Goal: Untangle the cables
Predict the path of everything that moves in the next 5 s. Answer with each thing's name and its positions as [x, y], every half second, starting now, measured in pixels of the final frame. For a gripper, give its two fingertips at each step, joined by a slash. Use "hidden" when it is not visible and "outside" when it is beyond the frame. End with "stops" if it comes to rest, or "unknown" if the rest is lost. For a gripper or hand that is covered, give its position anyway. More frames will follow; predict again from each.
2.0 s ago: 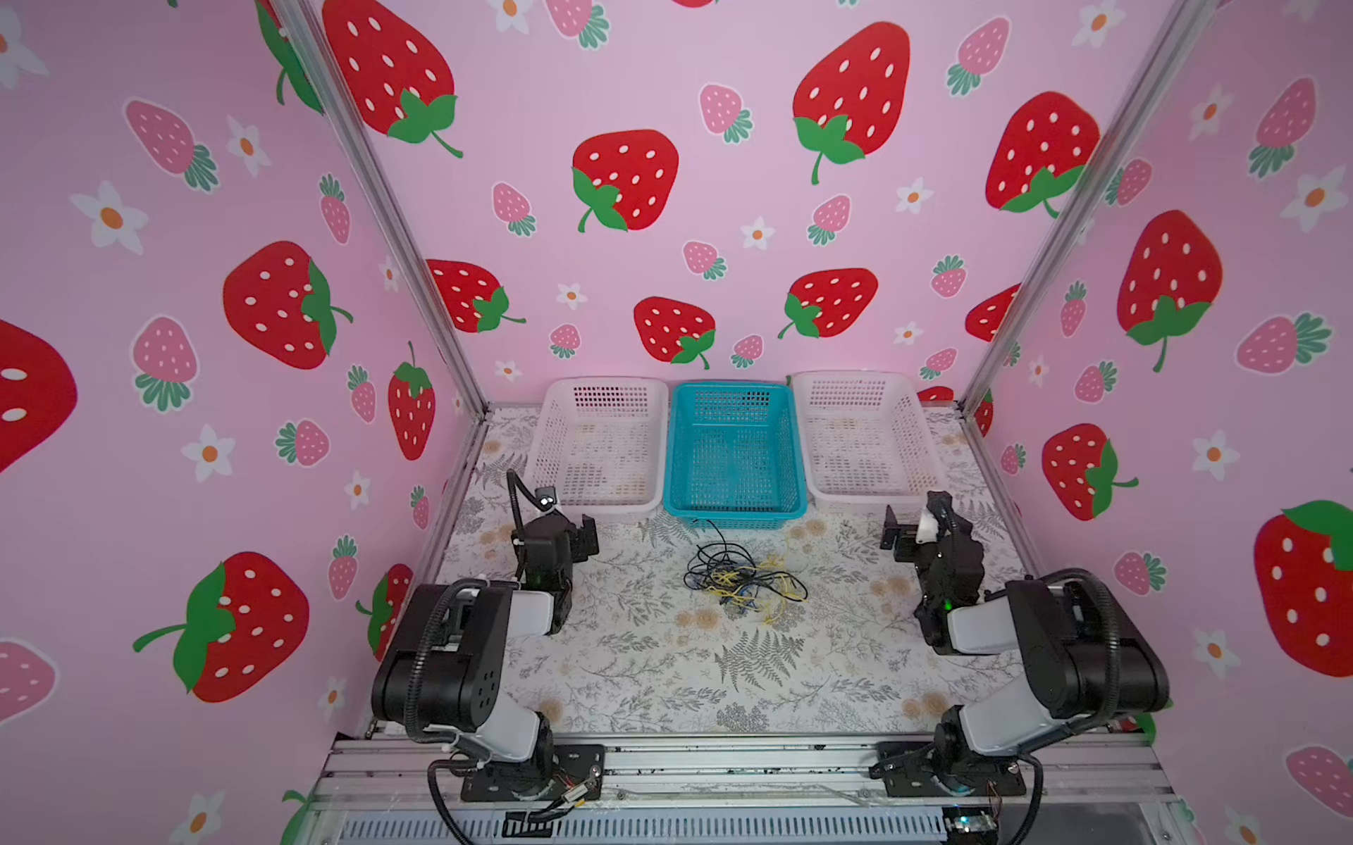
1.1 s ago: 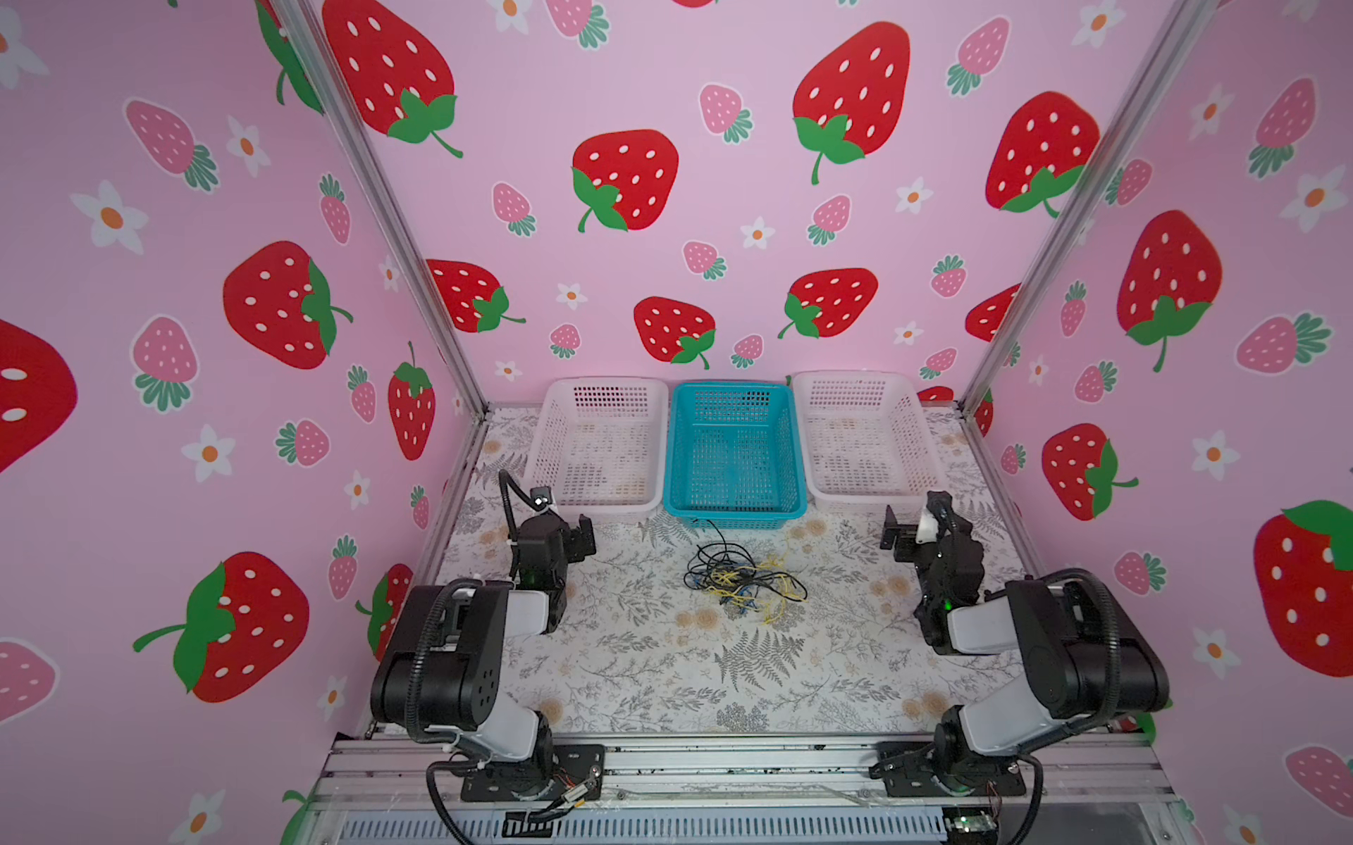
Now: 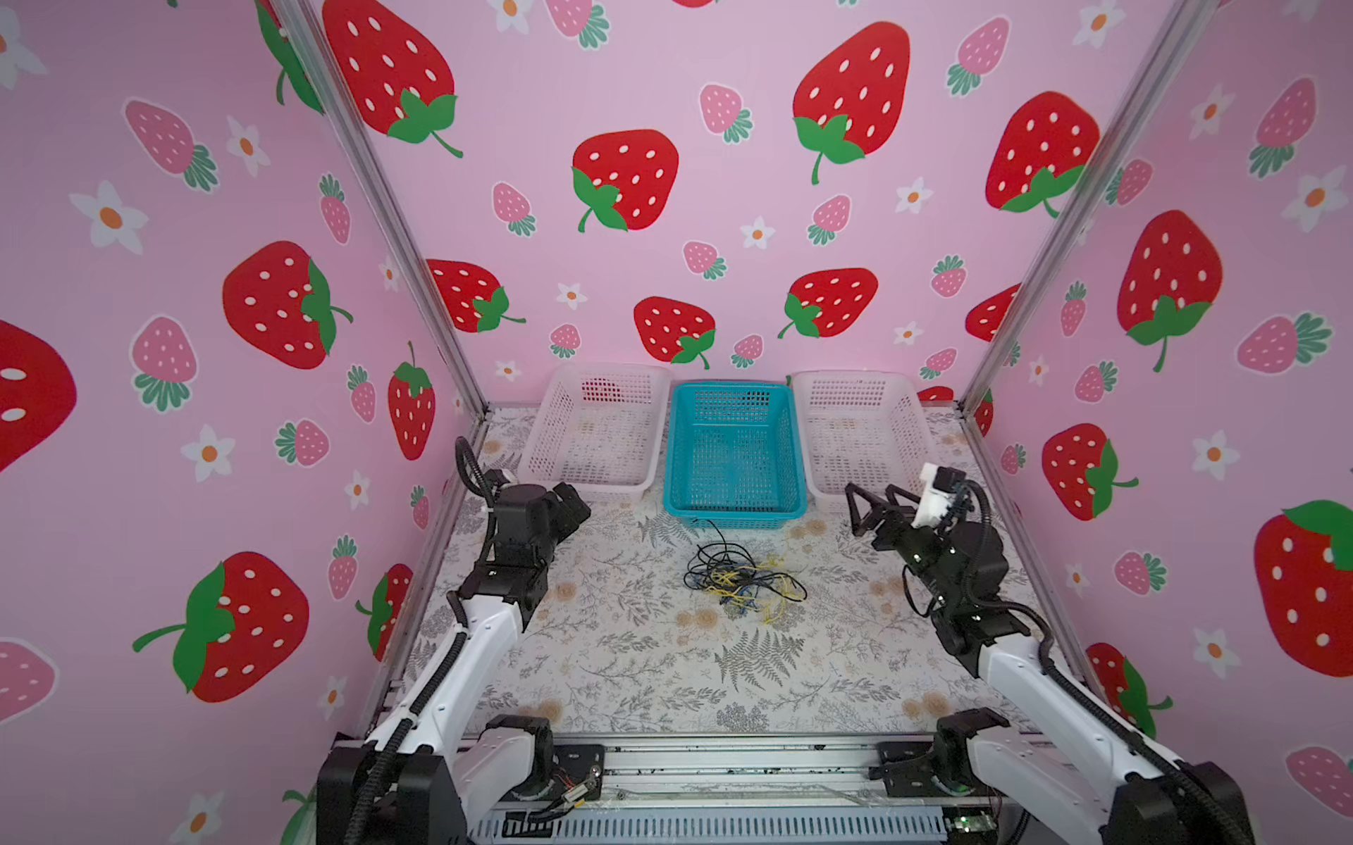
long black cable: [746, 577] [746, 577] [738, 581] [729, 587] [725, 597] [719, 611] [718, 622] [717, 634] [717, 640] [715, 639] [706, 630]
yellow cable: [742, 585] [742, 585] [738, 589] [731, 596] [728, 599] [721, 602] [725, 612] [729, 622] [731, 627] [731, 628] [722, 616]
blue cable: [734, 589] [734, 589] [731, 589] [729, 589] [725, 593] [719, 598] [725, 611] [730, 625] [734, 632] [727, 625] [708, 601]
robot's left gripper: [530, 522]/[572, 489] [567, 548]/[604, 518] [579, 569]/[617, 540] [604, 579]/[640, 551] [626, 589]/[661, 564] [630, 590]/[665, 566] [627, 596]/[662, 573] [622, 602]/[658, 578] stops
robot's right gripper: [844, 486]/[882, 487] [735, 555]/[770, 530] [730, 566]/[756, 549] [721, 575]/[739, 561] [713, 583]/[729, 571] [701, 596]/[715, 581] [697, 602]/[710, 586] [705, 602]/[724, 579] [709, 588]/[732, 563] [717, 628]/[735, 608] [696, 615]/[708, 600]

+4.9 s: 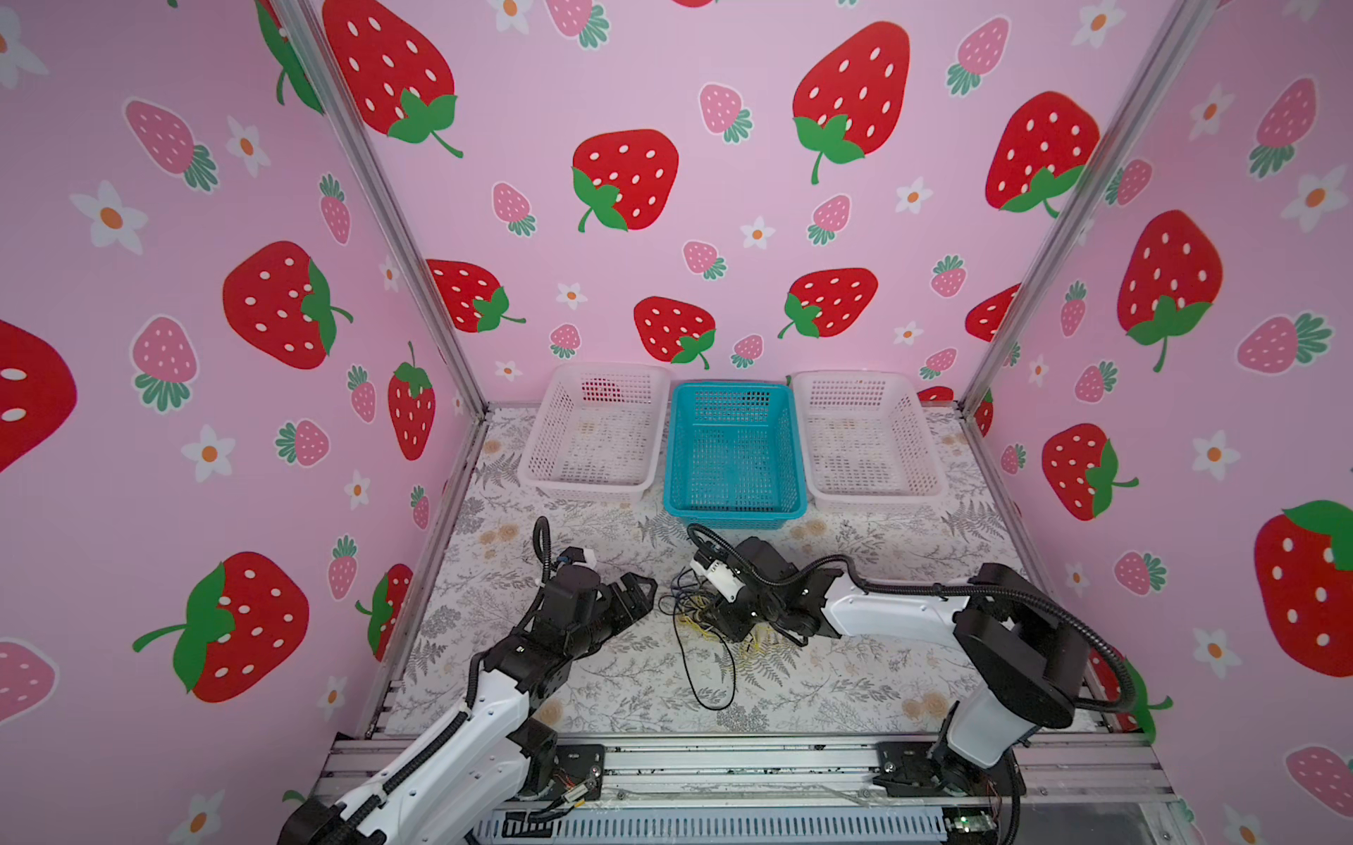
short black cable: [702, 581] [698, 551] [696, 558] [698, 555] [700, 552] [710, 564] [712, 566] [714, 567] [715, 563] [715, 553] [713, 549]
long black cable: [706, 636] [704, 608] [705, 618] [704, 621] [704, 617] [702, 615] [704, 618] [707, 621] [709, 611] [711, 592] [709, 597]
yellow cable: [723, 623] [717, 589] [714, 596] [710, 599] [706, 592] [700, 598] [707, 601] [714, 604] [723, 600] [732, 591] [732, 593]
blue cable: [708, 606] [708, 579] [707, 583] [706, 583] [709, 582] [715, 594] [718, 605] [721, 615] [721, 604] [720, 581] [717, 581]
robot's left gripper: [620, 608]/[654, 584] [639, 600]/[661, 577] [664, 598]/[679, 582] [681, 584]/[682, 583] [679, 575]/[681, 574] [677, 582]/[681, 581] [680, 595]/[684, 595] [686, 596]/[689, 596] [676, 612]/[691, 612] [685, 598]/[704, 599] [687, 597]/[709, 592]
robot's right gripper: [700, 618]/[711, 604] [700, 585]/[709, 571] [699, 596]/[706, 582] [700, 596]/[706, 582] [711, 580]/[718, 566] [716, 584]/[730, 560] [705, 593]/[713, 576] [709, 574]/[710, 573] [715, 536]/[716, 535] stops

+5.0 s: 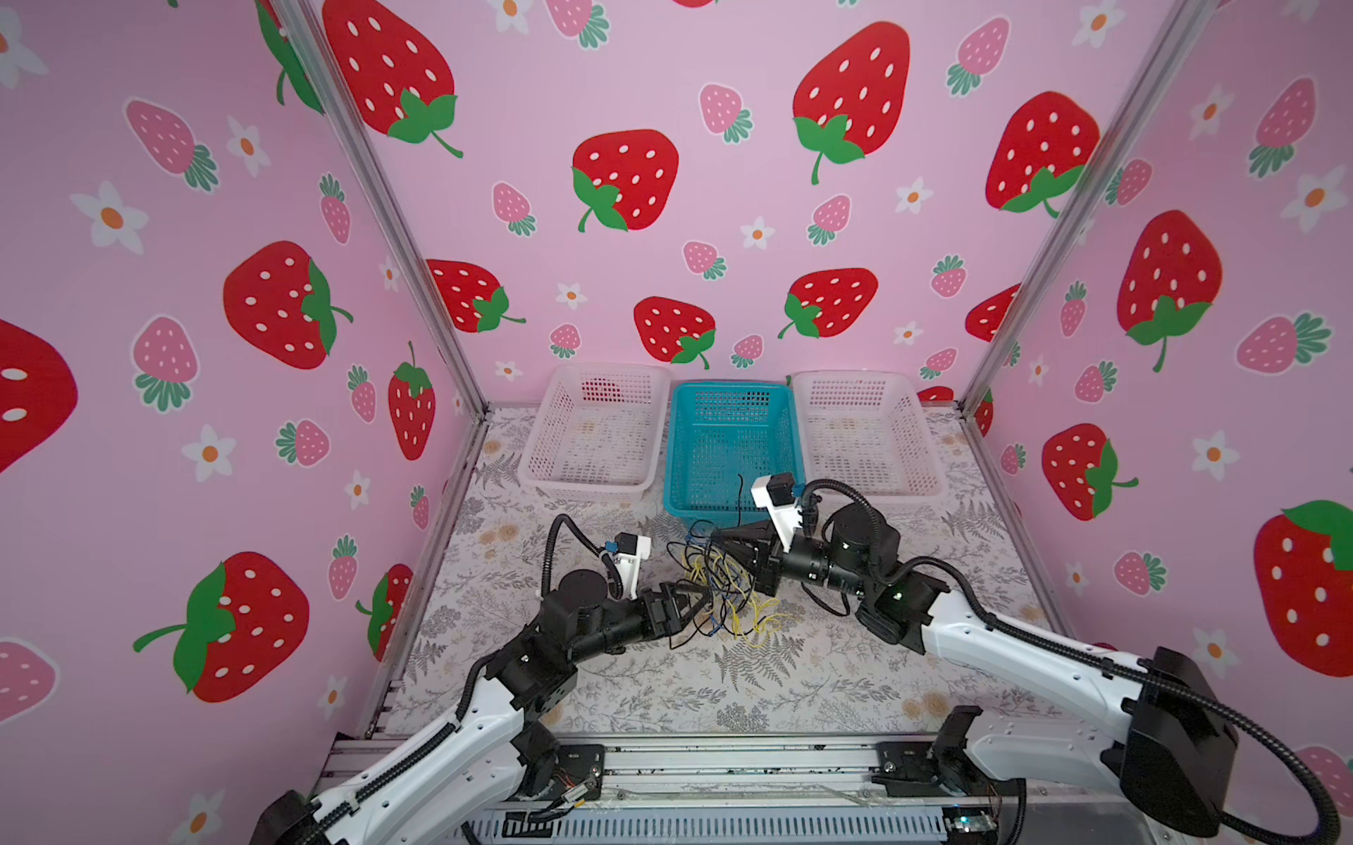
short black cable: [712, 549] [712, 556] [714, 560] [715, 565] [755, 531] [802, 536] [815, 525] [738, 564] [717, 558] stops
yellow cable: [731, 594] [731, 598] [731, 600] [720, 594] [710, 614] [708, 617] [708, 616] [708, 613] [712, 590] [710, 581] [700, 579]
blue cable: [717, 581] [710, 574] [706, 570] [708, 576] [708, 579] [710, 579] [708, 578] [706, 575] [704, 560] [702, 556] [689, 560]
robot's left gripper: [687, 599]/[709, 593] [696, 594]/[717, 590] [706, 594]/[715, 593] [703, 598]/[705, 598] [688, 616]/[690, 616] [686, 616]/[689, 616] [684, 614]/[686, 613] [691, 612]/[694, 612] [695, 591]/[697, 591] [697, 587]/[699, 586] [683, 596]/[685, 596]
robot's right gripper: [711, 539]/[712, 537] [701, 548]/[702, 547] [702, 548]/[703, 546] [724, 539]/[725, 537] [805, 493]/[806, 492] [884, 471]/[886, 471] [872, 469]/[874, 468] [772, 558]/[786, 546] [737, 586]/[748, 572] [716, 582]/[720, 577] [749, 569]/[750, 568]

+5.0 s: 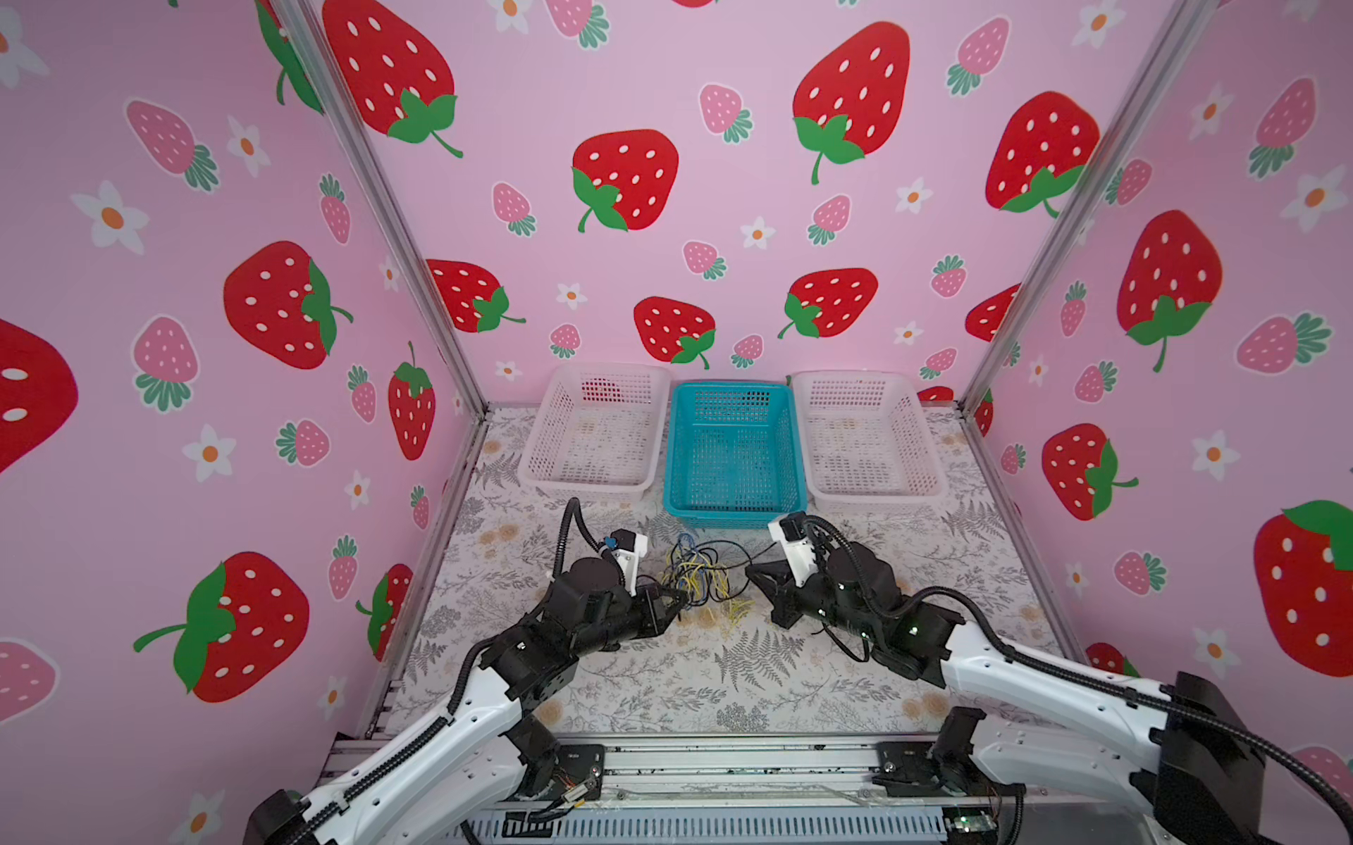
short black cable: [721, 562] [751, 564] [753, 547] [769, 546] [769, 540] [757, 537] [757, 537] [753, 534] [748, 530] [743, 526] [729, 529]
long black cable: [696, 577] [691, 583] [712, 594] [725, 622] [725, 627] [710, 624] [714, 623] [718, 629] [721, 636] stops
yellow cable: [700, 579] [700, 598] [719, 589] [758, 602] [755, 615] [736, 617] [735, 621] [730, 614] [722, 605] [715, 597] [715, 587]
blue cable: [689, 560] [689, 568] [711, 582] [739, 601] [732, 608] [724, 607] [725, 606] [721, 606] [716, 605] stops
robot's left gripper: [684, 596]/[686, 596] [679, 600]/[681, 600] [669, 609]/[684, 605] [672, 600]/[688, 596] [691, 564]/[707, 564] [730, 575]/[744, 584] [724, 575]/[739, 584] [737, 585]/[741, 588] [730, 582]/[732, 583] [714, 547]/[716, 547] [714, 535]/[716, 535]
robot's right gripper: [749, 569]/[750, 568] [793, 563]/[795, 562] [802, 536]/[803, 535] [801, 522]/[802, 521] [787, 509]/[788, 507] [765, 506]/[766, 504] [767, 505]/[767, 503] [768, 504]/[768, 503] [780, 511]/[785, 506] [782, 552]/[806, 538] [740, 604]/[757, 577]

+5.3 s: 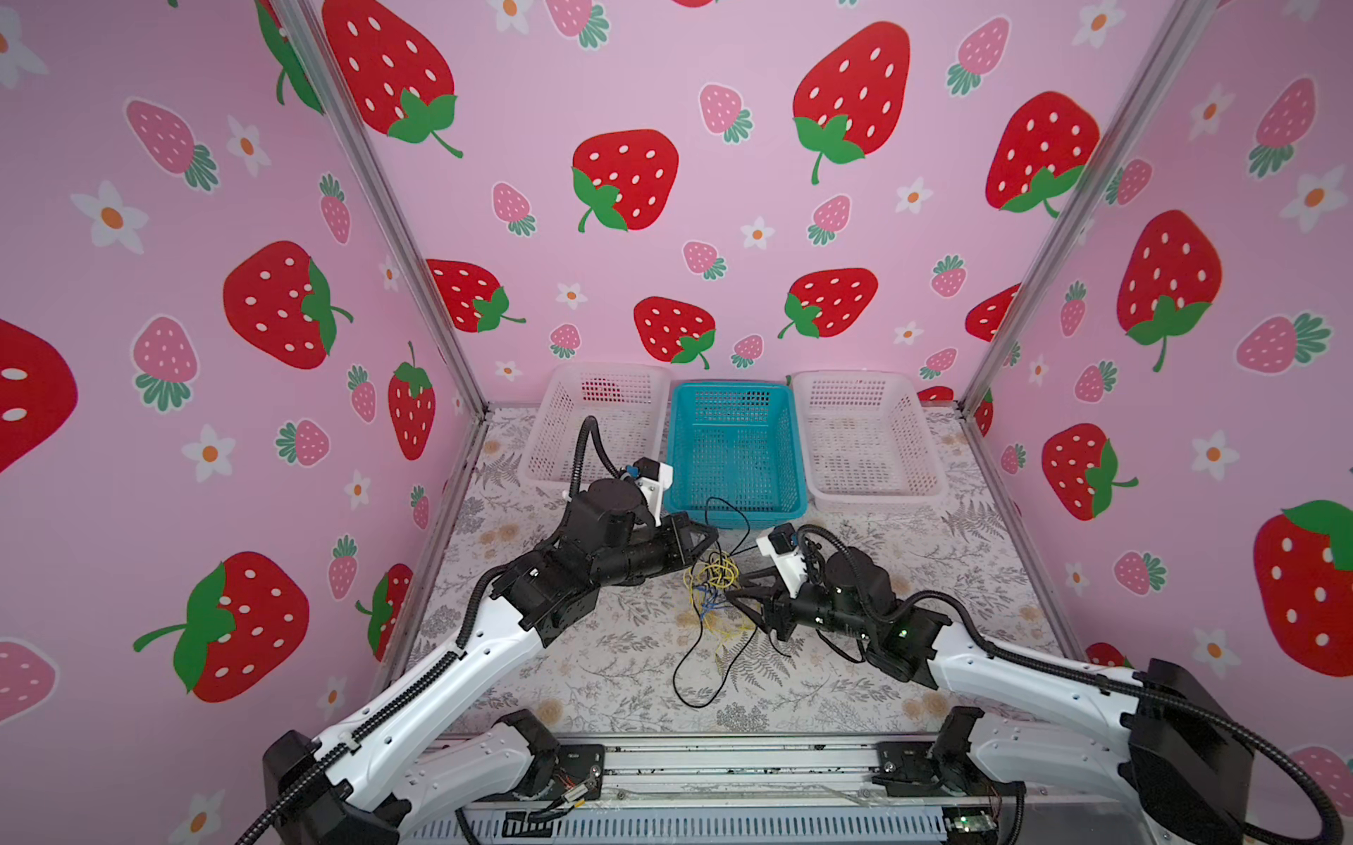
short black cable: [721, 530] [719, 529] [701, 507] [684, 464] [685, 423] [666, 413] [621, 401] [607, 423] [600, 447] [594, 466] [594, 470]
long black cable: [719, 640] [720, 634] [734, 634] [743, 632] [748, 619] [757, 611] stops
yellow cable: [715, 581] [714, 579] [729, 575] [739, 573] [741, 575] stops
blue cable: [708, 598] [706, 591] [725, 589] [742, 590] [749, 585] stops
robot's left gripper: [715, 534]/[717, 533] [716, 531]/[717, 530] [690, 506]/[692, 506] [658, 417]/[659, 417] [670, 395]/[671, 394] [650, 365]/[652, 364] [614, 358]/[616, 358] [609, 413]/[610, 412] [602, 469]/[604, 469] [602, 491]/[603, 490] [600, 496]/[614, 491]
robot's right gripper: [727, 596]/[739, 580] [724, 573]/[730, 566] [731, 569]/[732, 568] [748, 588]/[749, 587] [746, 574]/[774, 552] [778, 559]/[821, 536] [774, 582]/[813, 555] [768, 587]/[803, 556] stops

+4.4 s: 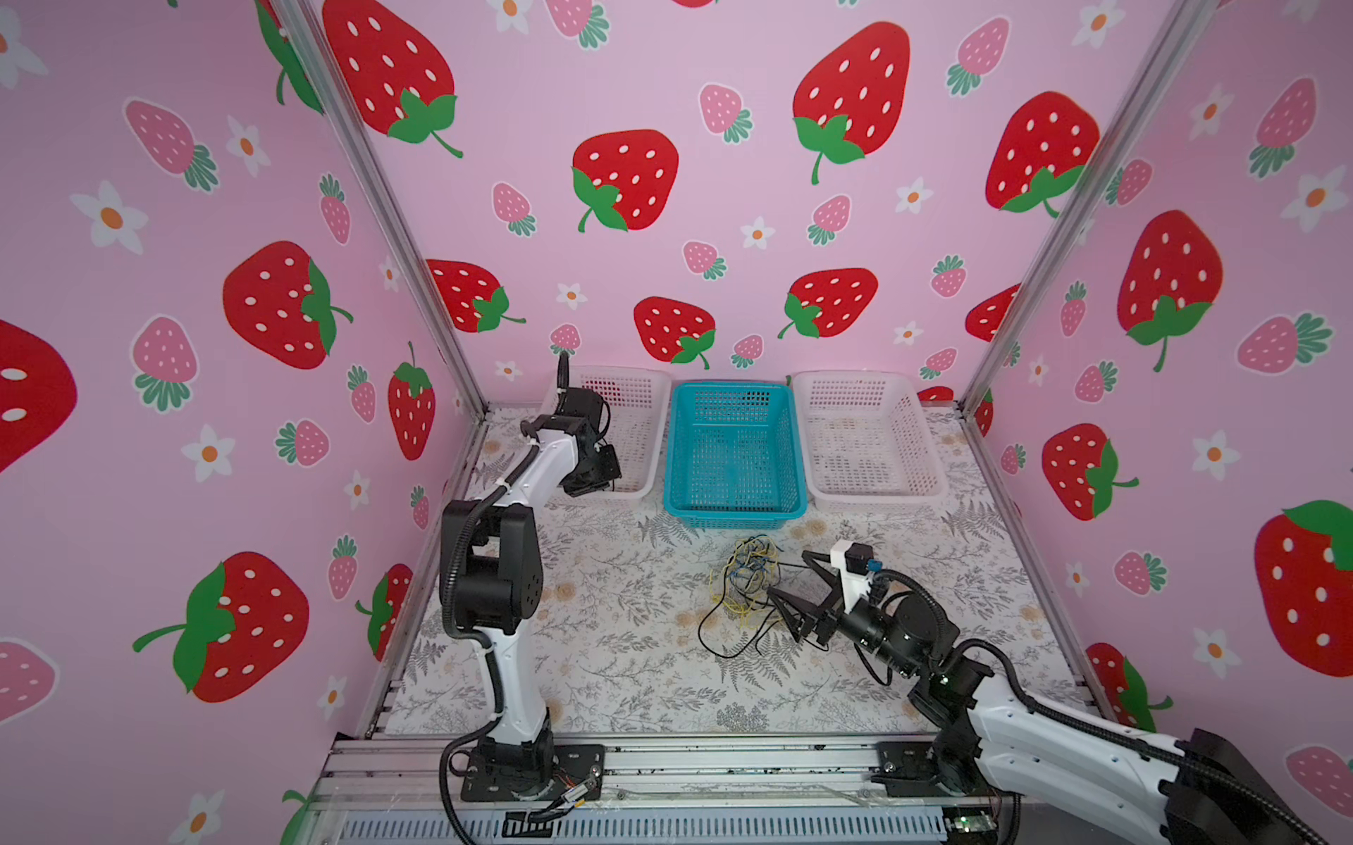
long black cable: [757, 611] [757, 611] [757, 611] [757, 611] [757, 611] [751, 632] [751, 636] [751, 640] [736, 632] [721, 632] [722, 632]
yellow cable: [746, 583] [746, 583] [746, 583] [746, 583] [746, 583] [738, 591] [738, 590] [738, 594] [722, 595] [698, 602] [704, 598]
blue cable: [753, 581] [753, 581] [753, 581] [753, 581] [753, 581] [736, 577] [733, 575] [731, 577] [722, 565] [696, 570] [701, 566]
robot's left gripper: [603, 485]/[605, 484] [601, 500]/[610, 496] [593, 505]/[635, 484] [619, 548]/[667, 530] [639, 574]/[686, 560] [685, 576]/[724, 568] [712, 587]/[727, 585] [718, 588]/[722, 588] [697, 581]/[700, 580] [675, 590]/[677, 589] [679, 581]/[681, 580]
robot's right gripper: [769, 589]/[802, 555] [768, 589]/[803, 557] [761, 579]/[801, 559] [756, 566]/[779, 556] [753, 570]/[757, 568] [744, 584]/[746, 581] [745, 582]/[747, 580] [752, 582]/[753, 580] [767, 569]/[771, 566] [772, 565]/[779, 560] [723, 590]/[730, 584]

